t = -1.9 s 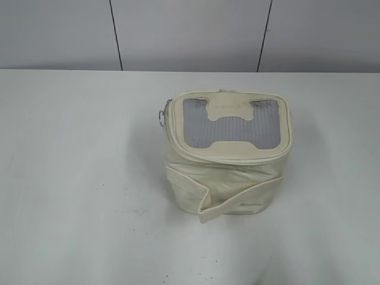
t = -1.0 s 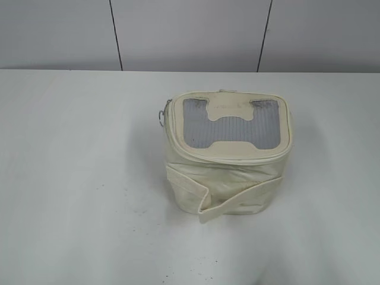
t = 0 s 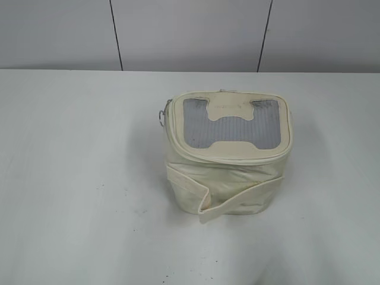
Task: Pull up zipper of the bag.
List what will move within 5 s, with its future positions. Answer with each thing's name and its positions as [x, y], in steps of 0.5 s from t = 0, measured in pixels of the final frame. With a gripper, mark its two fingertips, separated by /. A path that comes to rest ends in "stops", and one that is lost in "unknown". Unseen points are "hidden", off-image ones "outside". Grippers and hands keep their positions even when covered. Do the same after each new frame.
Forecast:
metal ring zipper pull: [163, 115] [163, 115] [163, 115] [163, 115] [163, 115] [162, 115] [162, 114] [162, 114] [162, 113] [160, 113] [154, 117]
robot's left gripper: outside outside [64, 88]/[81, 92] [113, 95]/[127, 97] [111, 82]/[126, 85] [122, 88]/[136, 90] [129, 93]/[145, 98] [136, 99]/[146, 119] [155, 103]/[163, 126] [160, 121]/[160, 121] [150, 129]/[150, 129]
robot's right gripper: outside outside outside [264, 62]/[284, 46] [209, 78]/[222, 67] [210, 95]/[220, 85] [211, 100]/[215, 97] [213, 101]/[214, 101] stops

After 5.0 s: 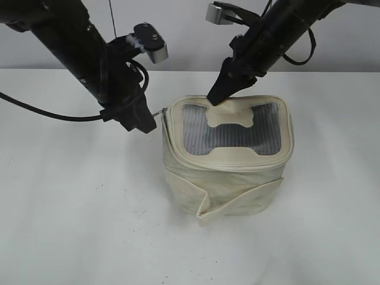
cream fabric bag with mesh lid: [227, 155] [231, 154] [235, 154] [242, 154] [248, 150] [248, 147] [239, 141] [236, 135] stops
metal ring zipper pull: [153, 116] [161, 132] [178, 162] hidden hidden hidden hidden hidden hidden hidden [245, 161]
robot's left gripper: [151, 129]/[151, 129] [156, 145]/[156, 145] [179, 186]/[179, 186] [266, 197]/[266, 197] [305, 173]/[305, 173] [307, 171]/[307, 171] [253, 157]/[253, 157] [206, 140]/[206, 140] [265, 160]/[265, 160] [252, 152]/[257, 155] [190, 78]/[217, 89]
robot's right gripper: [213, 102]/[214, 102] [214, 94]/[214, 94] [214, 94]/[215, 94] [214, 95]/[215, 94] [215, 95]/[216, 94] [213, 96]/[214, 95] [209, 86]/[210, 85] [217, 77]/[218, 77] [218, 79]/[218, 79] [215, 78]/[220, 78] [230, 68]/[254, 66]

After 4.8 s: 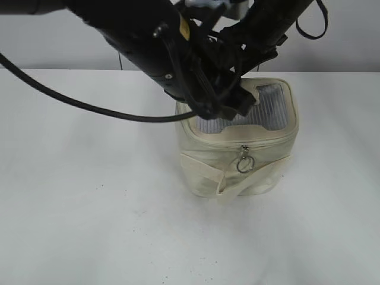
metal ring zipper pull: [245, 160] [244, 161] [243, 162] [242, 162] [243, 165] [243, 166] [243, 167] [243, 168] [243, 169] [241, 169] [239, 170]
metal ring zipper pull: hidden hidden hidden hidden hidden hidden hidden hidden [305, 123] [280, 141] [256, 159]
robot's left gripper: [216, 105]/[236, 116] [170, 39]/[198, 45] [192, 45]/[216, 53] [239, 64]/[260, 71] [244, 89]/[258, 94] [249, 94]/[250, 94] [249, 94]/[250, 95] [249, 94]/[251, 94] [249, 90]/[251, 91] stops
robot's right gripper: [212, 74]/[234, 73] [266, 63]/[291, 65] [311, 84]/[338, 86] [347, 117]/[375, 115] [313, 134]/[334, 124] [290, 133]/[308, 124] [287, 115]/[295, 111] [301, 122]/[301, 122] [316, 133]/[317, 133] [312, 179]/[312, 179] [227, 174]/[227, 174]

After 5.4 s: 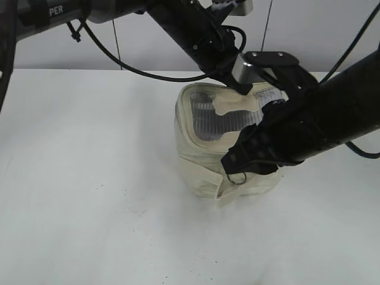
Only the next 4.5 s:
metal ring zipper pull: [238, 172] [244, 167] stops
robot's left gripper: [247, 90]/[249, 91] [217, 61]/[233, 69] outside [63, 16]/[89, 28] outside outside stops
robot's right gripper: [225, 165]/[235, 162] [285, 121]/[323, 124] outside outside outside stops

